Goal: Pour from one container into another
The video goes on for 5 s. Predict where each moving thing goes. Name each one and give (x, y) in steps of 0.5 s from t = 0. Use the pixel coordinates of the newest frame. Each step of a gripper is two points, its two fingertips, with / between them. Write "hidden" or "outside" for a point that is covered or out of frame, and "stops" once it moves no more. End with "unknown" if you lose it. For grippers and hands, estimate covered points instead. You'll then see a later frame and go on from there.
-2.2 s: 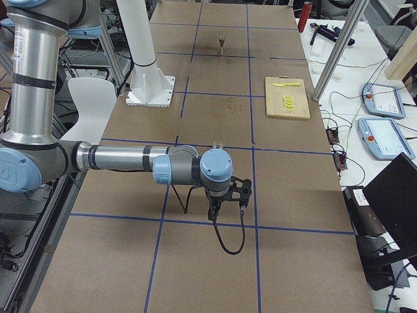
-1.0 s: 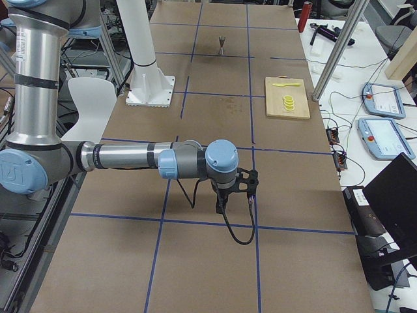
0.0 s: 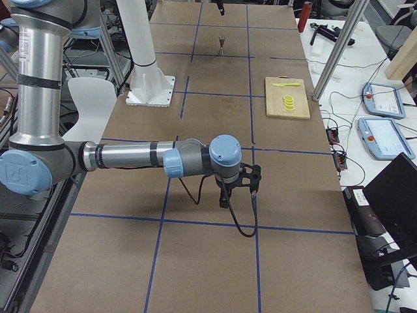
robot's left gripper: (223, 17)/(223, 19) (216, 29)/(217, 34) (215, 34)/(216, 40) (219, 41)/(221, 47) (223, 44)/(225, 51) (224, 48)/(226, 54) (223, 50)/(225, 55) (223, 50)/(224, 53) (223, 48)/(224, 51) (224, 48)/(224, 50) (224, 45)/(224, 47)
robot's right gripper: (230, 180)/(226, 202) (226, 146)/(223, 166) (215, 122)/(212, 138) (209, 116)/(206, 129) (205, 112)/(202, 125) (201, 108)/(197, 122) (198, 108)/(194, 121) (197, 108)/(193, 121) (196, 109)/(192, 122) (194, 111)/(191, 124) (195, 114)/(192, 126)

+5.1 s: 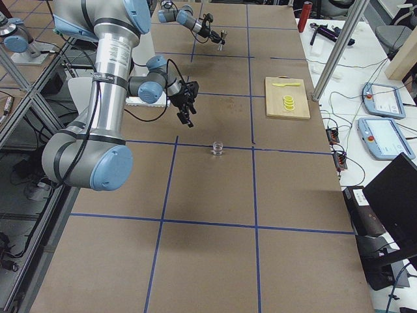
robot's left gripper: (224, 45)/(224, 47) (225, 45)/(224, 46) (224, 49)/(224, 50) (224, 51)/(224, 52) stops
robot's right gripper: (195, 115)/(192, 127) (202, 124)/(200, 136) (207, 132)/(206, 144) (210, 139)/(210, 152) (210, 145)/(210, 157) (213, 143)/(213, 155) (217, 146)/(217, 158) (220, 144)/(221, 155) (221, 145)/(221, 156) (222, 146)/(222, 155) (226, 146)/(226, 152)

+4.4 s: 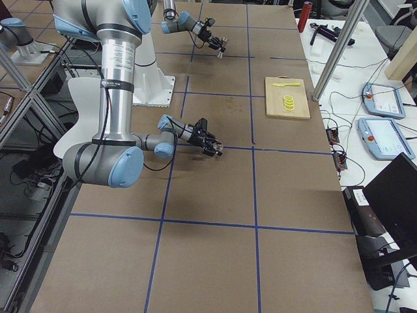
small clear glass cup: (218, 149) (221, 146) (226, 135) (230, 121) (234, 99) (233, 86) (232, 78) (232, 74) stops
metal jigger: (222, 48) (222, 48) (222, 50) (222, 53) (222, 57) (225, 64) (227, 69) (227, 72) (227, 75) (224, 76) (224, 76)
robot's left gripper: (225, 53)/(224, 54) (225, 53)/(224, 54) (225, 53)/(225, 54) (224, 59)/(223, 60) (225, 64)/(224, 65) (228, 68)/(226, 70) (230, 75)/(228, 76) (230, 79)/(228, 81) (230, 81)/(228, 83) (227, 83)/(225, 84) (226, 84)/(223, 85)
robot's right gripper: (221, 146)/(222, 155) (225, 147)/(225, 153) (230, 137)/(231, 144) (233, 121)/(236, 126) (236, 100)/(240, 105) (234, 85)/(239, 89) (229, 77)/(235, 79) (230, 74)/(237, 75) stops

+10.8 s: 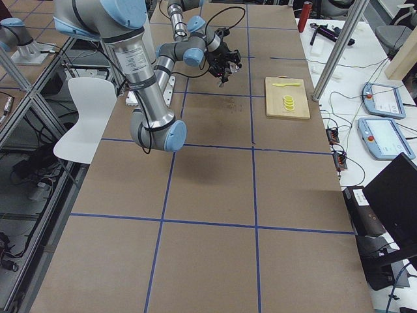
small clear glass cup: (233, 67) (234, 74) (236, 80) (237, 87) (237, 97) (236, 108) (235, 119) (233, 128) (231, 131) (230, 134) (229, 134)
metal jigger: (224, 76) (227, 75) (230, 73) (234, 69) (238, 56) (238, 47) (237, 38) (236, 33) (234, 35) (232, 38) (231, 38)
robot's left gripper: (227, 83)/(224, 85) (228, 82)/(226, 83) (231, 80)/(229, 81) (235, 75)/(233, 76) (240, 62)/(239, 63) (240, 48)/(239, 49) (241, 38)/(241, 39) (237, 39)/(237, 40) (234, 42)/(234, 44) stops
robot's right gripper: (233, 70)/(241, 68) (239, 69)/(246, 68) (239, 78)/(245, 80) (238, 87)/(243, 92) (239, 96)/(241, 103) (235, 114)/(236, 122) (237, 123)/(236, 131) (239, 128)/(238, 136) (238, 132)/(237, 140) (235, 134)/(233, 142) (234, 134)/(232, 142)

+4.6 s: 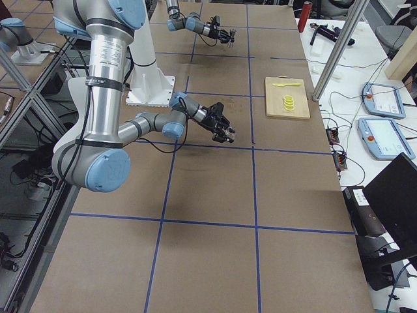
small clear glass cup: (229, 134) (229, 134) (229, 134) (229, 134) (229, 134) (229, 134) (229, 134) (229, 135) (227, 138) (225, 142) (223, 146)
robot's left gripper: (233, 43)/(234, 44) (232, 44)/(233, 46) (233, 43)/(233, 44) (232, 44)/(232, 46) (231, 45)/(232, 47) (231, 45)/(231, 47) (230, 44)/(231, 49) (227, 45)/(227, 53) (224, 43)/(223, 51) (219, 43)/(218, 51) (216, 41)/(213, 48)
robot's right gripper: (234, 134)/(233, 142) (234, 134)/(232, 142) (234, 134)/(232, 142) (234, 134)/(232, 142) (234, 134)/(232, 142) (234, 134)/(232, 142) (234, 134)/(232, 142) (234, 135)/(232, 143) (233, 136)/(232, 144) (233, 141)/(231, 149) (229, 147)/(227, 154)

